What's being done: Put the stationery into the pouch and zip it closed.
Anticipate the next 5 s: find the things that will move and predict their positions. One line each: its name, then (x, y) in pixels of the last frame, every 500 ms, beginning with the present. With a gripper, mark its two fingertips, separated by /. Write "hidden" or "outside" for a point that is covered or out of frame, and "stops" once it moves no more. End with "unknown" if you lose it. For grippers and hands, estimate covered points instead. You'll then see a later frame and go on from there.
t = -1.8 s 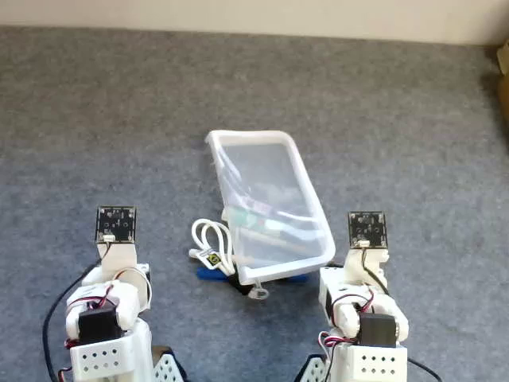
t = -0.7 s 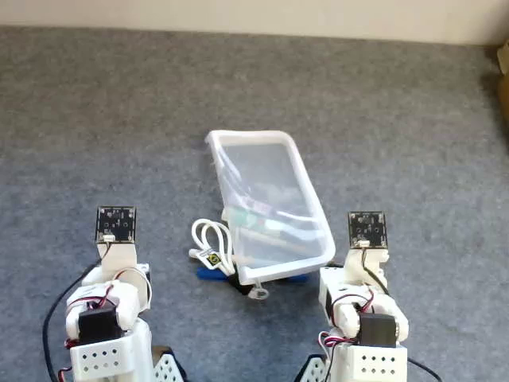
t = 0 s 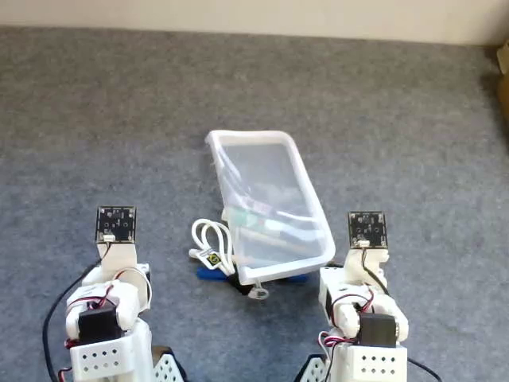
translucent zip pouch: (270, 205) (270, 205) (270, 205) (270, 205) (270, 205) (270, 205) (270, 205) (270, 205) (268, 187) (267, 168) (267, 156)
left gripper: (137, 275)/(130, 275) (143, 275)/(136, 275) (146, 267)/(140, 267) (143, 256)/(137, 255) (138, 255)/(132, 255) stops
right gripper: (328, 267)/(334, 265) (328, 267)/(334, 265) (328, 266)/(334, 264) (323, 261)/(329, 258) (308, 263)/(314, 258) (289, 278)/(295, 275) (268, 285)/(275, 281) (259, 282)/(265, 279) (256, 268)/(263, 265) (253, 248)/(260, 245) (252, 237)/(259, 235)

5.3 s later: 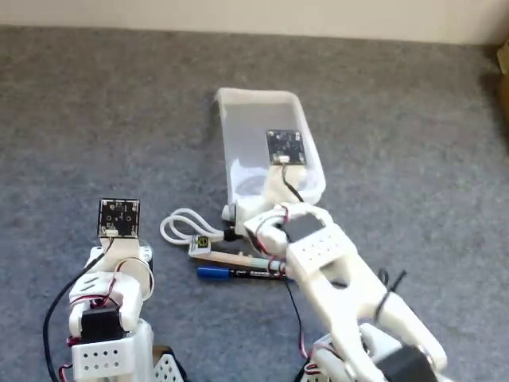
right gripper: (251, 232)/(258, 230) (245, 213)/(256, 213) (227, 217)/(248, 219) (219, 226)/(246, 230) (222, 230)/(247, 235) (225, 230)/(244, 234) (228, 228)/(241, 231) (222, 220)/(244, 220) (221, 225)/(245, 226) (223, 235)/(245, 236) (235, 238)/(243, 237)

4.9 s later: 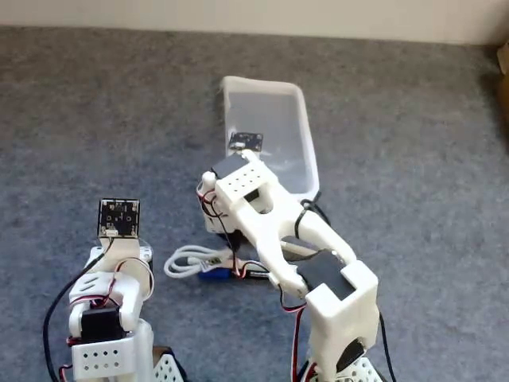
translucent zip pouch: (270, 142) (268, 141) (270, 143) (271, 155) (269, 164) (266, 171) (262, 174) (253, 173) (242, 177) (228, 177) (217, 175)
left gripper: (138, 255)/(132, 255) (138, 255)/(132, 255) (138, 242)/(129, 242) (173, 216)/(121, 219) (205, 227)/(153, 221) (221, 238)/(171, 227) (230, 237)/(181, 223) (209, 228)/(192, 222) (190, 220)/(182, 217) (172, 213)/(164, 212) (163, 211)/(156, 209)
right gripper: (233, 238)/(241, 238) (243, 236)/(251, 234) (249, 236)/(256, 232) (256, 246)/(262, 241) (256, 253)/(262, 248) (252, 258)/(258, 253) (248, 263)/(254, 257) (249, 265)/(255, 259) (262, 257)/(268, 251) (276, 249)/(283, 245) (285, 247)/(292, 243)

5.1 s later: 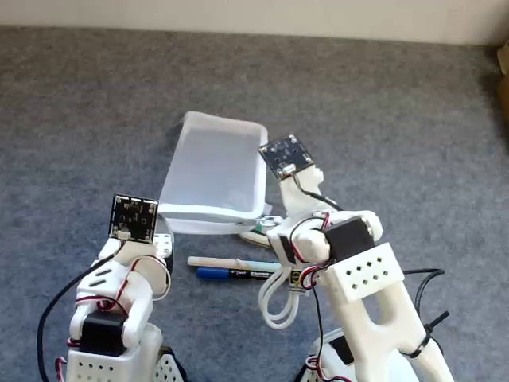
translucent zip pouch: (216, 175) (225, 176) (222, 188) (215, 194) (202, 202) (191, 185) (176, 195) (158, 197) (133, 193) (125, 190) (112, 188)
left gripper: (162, 210)/(155, 208) (178, 216)/(146, 213) (170, 222)/(163, 221) (164, 222)/(157, 220) (150, 222)/(143, 220) (135, 203)/(129, 200) (123, 205)/(116, 204) (104, 194)/(98, 191) (85, 195)/(81, 189) (77, 196)/(72, 190) (64, 200)/(58, 194)
right gripper: (286, 247)/(293, 243) (280, 249)/(287, 244) (265, 238)/(271, 233) (265, 233)/(273, 224) (264, 228)/(276, 209) (266, 223)/(274, 208) (267, 223)/(274, 209) (267, 226)/(276, 214) (262, 228)/(271, 217) (244, 228)/(257, 217) (224, 223)/(241, 209)

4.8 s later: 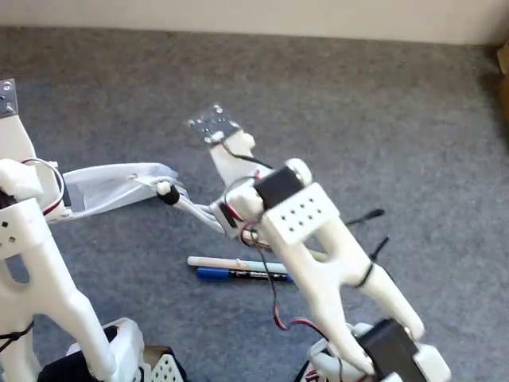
translucent zip pouch: (117, 188) (106, 189) (103, 189) (102, 189) (102, 189) (102, 189) (102, 189) (102, 189) (104, 189) (104, 188) (109, 188)
green and white glue stick: hidden hidden (248, 220) hidden hidden hidden (261, 235) (250, 215) hidden hidden (205, 193)
pale wooden pencil: (282, 245) (282, 245) (282, 245) (282, 245) (282, 245) (282, 245) (281, 256) (281, 259) (281, 259) (281, 259) hidden
left gripper: (68, 197)/(63, 191) (56, 205)/(51, 198) (54, 206)/(49, 199) (53, 207)/(47, 200) (52, 208)/(47, 201) (52, 208)/(47, 201) (52, 208)/(47, 201) (52, 208)/(47, 201) (55, 206)/(50, 199) (56, 206)/(50, 199) (61, 204)/(55, 196)
right gripper: (228, 224)/(244, 211) (217, 221)/(236, 206) (210, 224)/(231, 206) (218, 230)/(239, 209) (226, 231)/(244, 211) (233, 233)/(247, 216) (236, 235)/(247, 220) (227, 213)/(238, 200) (219, 191)/(231, 178) (211, 172)/(229, 159) (179, 184)/(200, 166)

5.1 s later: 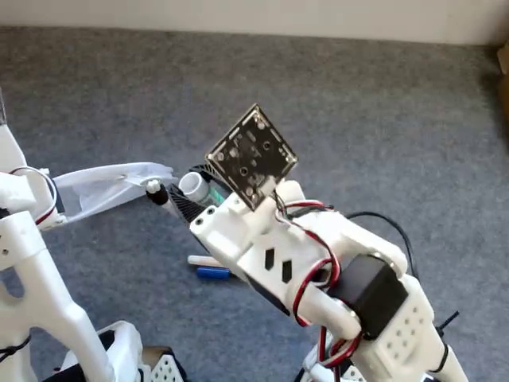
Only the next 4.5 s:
green and white glue stick: (205, 193) (194, 196) (180, 189) (142, 187) (119, 187) (102, 195) (95, 175) (99, 178) (106, 175) (112, 170)
left gripper: (62, 203)/(56, 196) (73, 199)/(68, 192) (78, 197)/(73, 190) stops
right gripper: (172, 189)/(192, 169) (157, 189)/(178, 168) (142, 181)/(164, 158) (102, 181)/(123, 156) (82, 182)/(102, 159) (66, 192)/(84, 167) (59, 170)/(78, 148) (64, 171)/(82, 153) (73, 169)/(90, 151) (82, 163)/(99, 147)

